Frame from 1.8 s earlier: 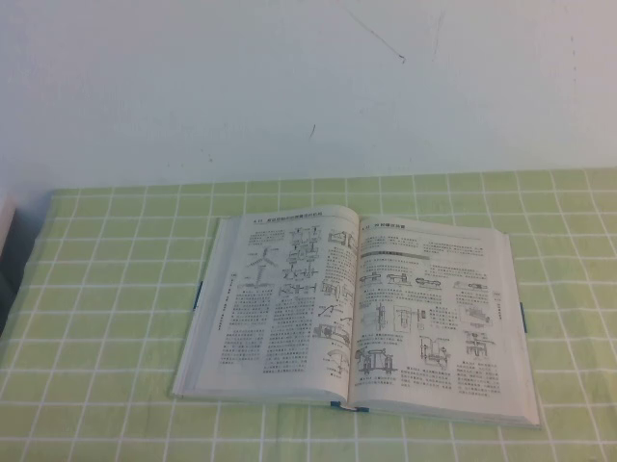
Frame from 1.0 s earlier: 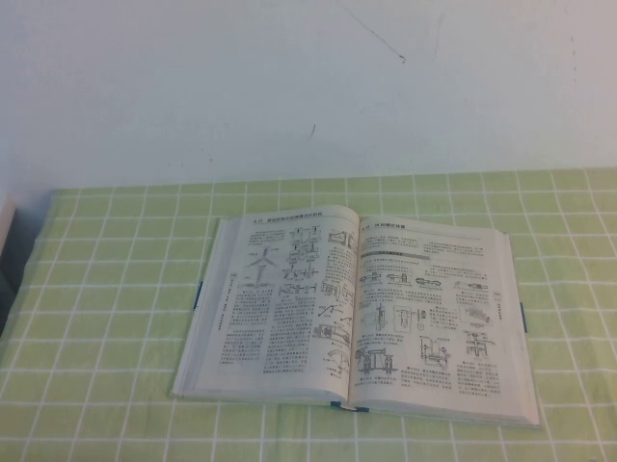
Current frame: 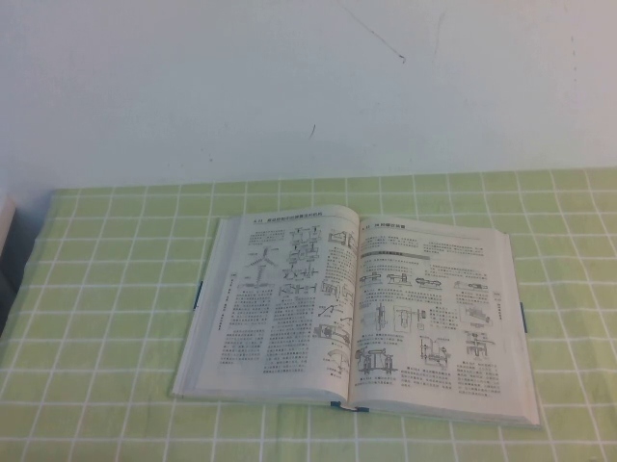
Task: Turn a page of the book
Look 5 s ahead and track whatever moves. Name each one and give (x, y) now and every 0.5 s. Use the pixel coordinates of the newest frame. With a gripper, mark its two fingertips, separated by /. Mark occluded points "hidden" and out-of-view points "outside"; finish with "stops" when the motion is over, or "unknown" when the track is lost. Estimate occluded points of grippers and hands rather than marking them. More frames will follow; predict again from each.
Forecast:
printed book page: (436, 317) (436, 317) (436, 317) (436, 317) (436, 317) (436, 317) (436, 317) (428, 310) (410, 293) (393, 278) (385, 261)
robot's left gripper: outside outside outside outside (156, 210)/(156, 210) (285, 233)/(285, 233) (280, 298)/(280, 298) (281, 299)/(281, 299) (281, 300)/(282, 300) (287, 259)/(287, 259) (292, 283)/(292, 283)
robot's right gripper: outside outside outside outside outside (512, 254)/(533, 241) (490, 300)/(517, 294) (477, 328)/(504, 327) (439, 299)/(463, 303) (415, 278)/(434, 285) (406, 237)/(421, 245)

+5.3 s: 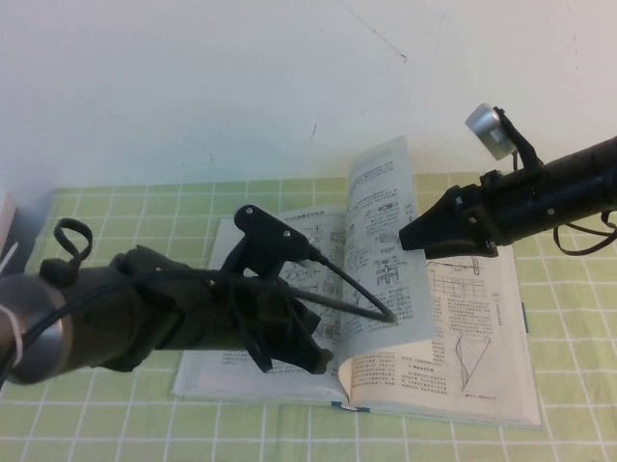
printed book page: (385, 256) (425, 289) (410, 270) (405, 266) (400, 260) (384, 251) (335, 253) (290, 276) (284, 292) (280, 304) (280, 304)
robot's left gripper: (319, 317)/(319, 317) (345, 311)/(345, 312) (376, 343)/(376, 343) (456, 439)/(456, 439) (523, 395)/(523, 396) (455, 345)/(455, 345) (391, 316)/(391, 316) (310, 305)/(311, 305) (315, 320)/(315, 320) (366, 230)/(366, 230) (212, 237)/(212, 238)
robot's right gripper: (403, 240)/(419, 249) (402, 250)/(416, 259) (399, 252)/(413, 261) (397, 246)/(411, 255) (391, 239)/(405, 247) (387, 234)/(400, 244) (379, 208)/(389, 220) (410, 235)/(423, 236) (457, 326)/(457, 326) (499, 243)/(499, 242) outside

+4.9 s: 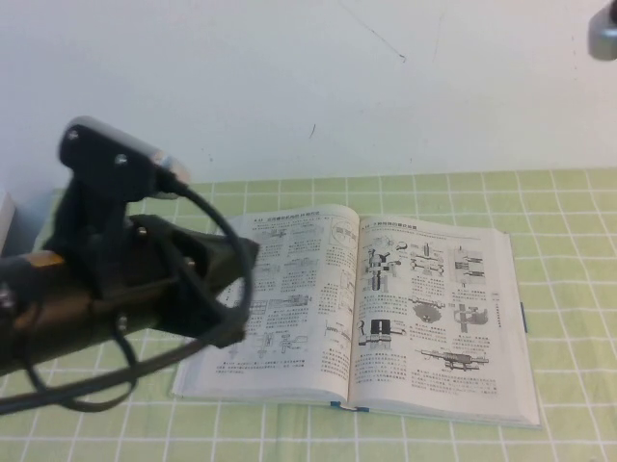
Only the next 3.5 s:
robot's left gripper: (252, 244)/(252, 244) (111, 298)/(111, 298) (53, 409)/(53, 409) (64, 425)/(65, 425) outside outside outside outside

